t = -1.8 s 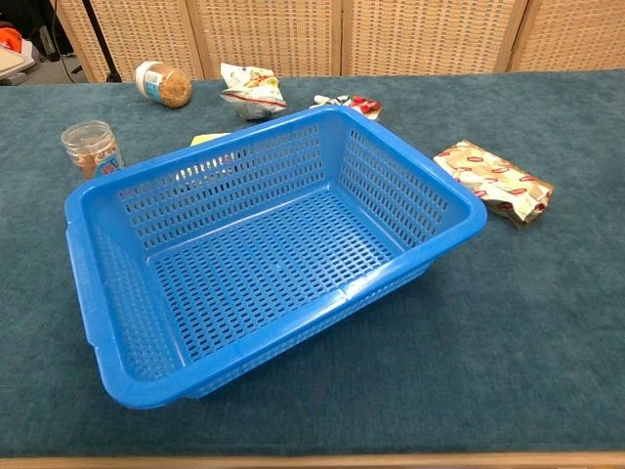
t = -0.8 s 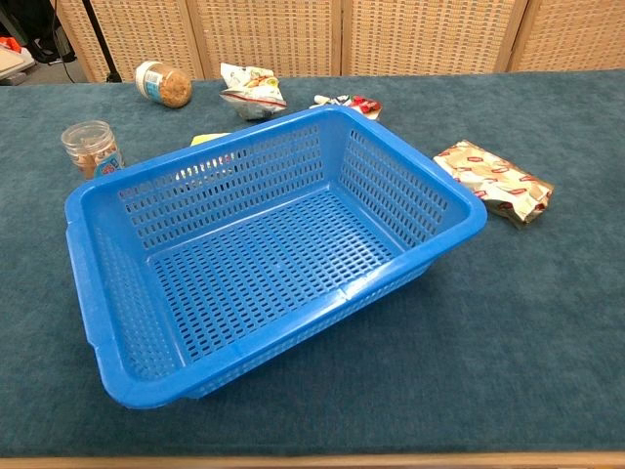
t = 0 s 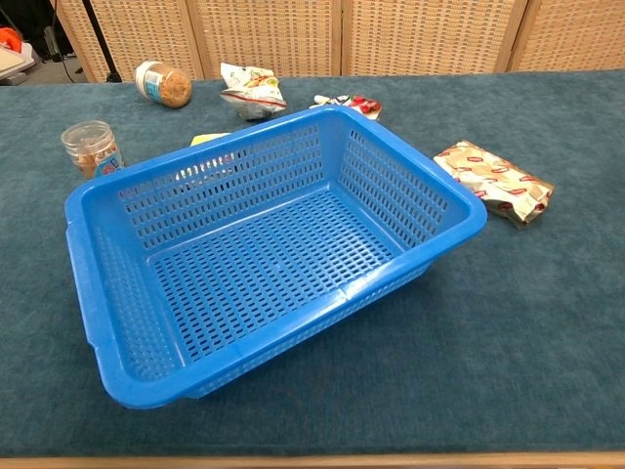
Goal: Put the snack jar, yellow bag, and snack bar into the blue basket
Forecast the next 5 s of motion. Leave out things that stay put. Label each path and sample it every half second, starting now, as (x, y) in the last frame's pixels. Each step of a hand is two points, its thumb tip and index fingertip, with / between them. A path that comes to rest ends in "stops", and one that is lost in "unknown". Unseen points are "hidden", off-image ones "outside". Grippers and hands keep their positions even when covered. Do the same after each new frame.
clear snack jar with blue and pink label: (103, 167) (103, 167) (103, 167) (103, 167) (103, 167) (107, 159) (96, 141) (67, 96) (77, 62) (143, 96) (184, 161)
left robot hand: outside (0, 186)/(20, 116) (29, 184)/(51, 115) (66, 185)/(86, 115) (89, 194)/(103, 123) (107, 187)/(110, 125) (102, 166)/(97, 113) (72, 123)/(66, 70) (76, 90)/(72, 35) (138, 127)/(137, 57) (177, 186)/(188, 111)

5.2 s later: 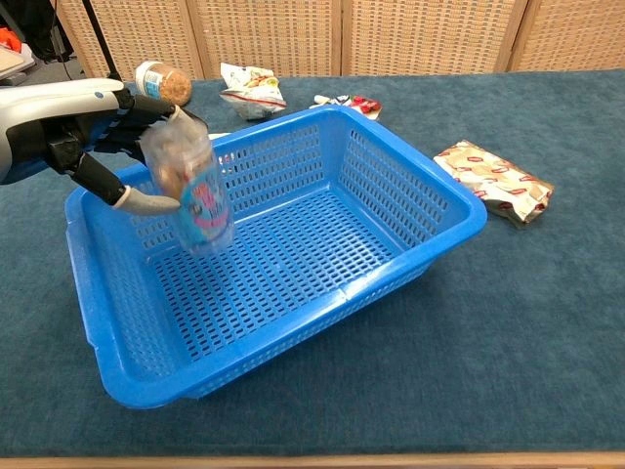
clear snack jar with blue and pink label: (188, 188) (228, 222) stops
yellow snack bag: (206, 161) (206, 161) (206, 161) (206, 161) (206, 161) (206, 161) (206, 161) (201, 150) (180, 99) (159, 41) (194, 75)
left robot hand: (180, 205)/(200, 135) (147, 198)/(183, 120) (104, 144)/(134, 56) (131, 153)/(162, 70) (170, 168)/(205, 92) (182, 176)/(219, 118) (193, 183)/(234, 134) (192, 170)/(216, 131) (179, 126)/(190, 76) (155, 69)/(170, 5) (177, 108)/(214, 39)

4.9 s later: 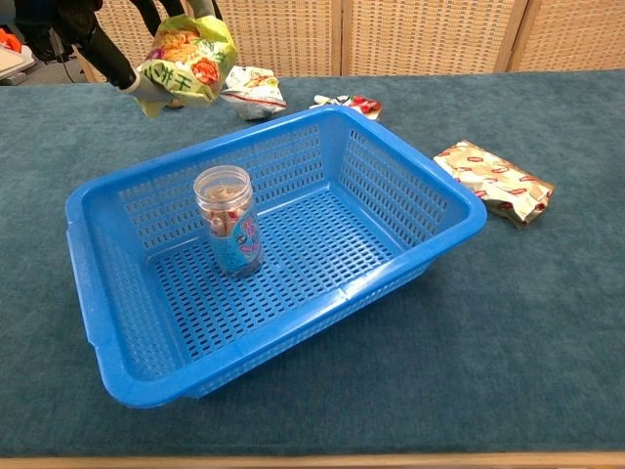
yellow snack bag: (187, 63) (218, 123) (271, 230) (299, 285) stops
left robot hand: (171, 97)/(208, 26) (202, 155)/(239, 87) (219, 185)/(270, 96) (163, 155)/(215, 43) (104, 121)/(146, 0) outside outside outside outside outside outside
right robot hand: outside outside outside outside outside outside outside (594, 181)/(532, 74) (534, 207)/(469, 124) (512, 210)/(449, 136) (500, 222)/(439, 148)

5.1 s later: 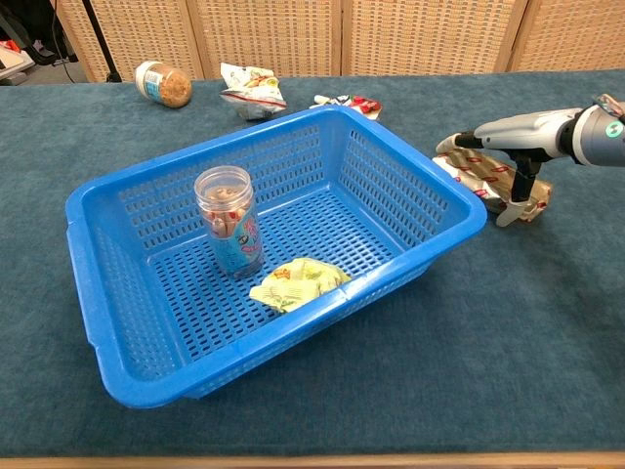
gold snack bar with red logos: (491, 183) (495, 186) (505, 191) (507, 170) (506, 132) (491, 70) (403, 49) (336, 94) (287, 192) (306, 229) (306, 229)
right robot hand: (498, 224)/(436, 150) (491, 218)/(439, 159) (491, 209)/(456, 160) (496, 185)/(464, 133) (494, 148)/(457, 94) (478, 92)/(432, 28) (393, 71)/(346, 0) (332, 113)/(272, 43) (373, 87)/(294, 0) (497, 78)/(459, 0) (619, 32)/(605, 0)

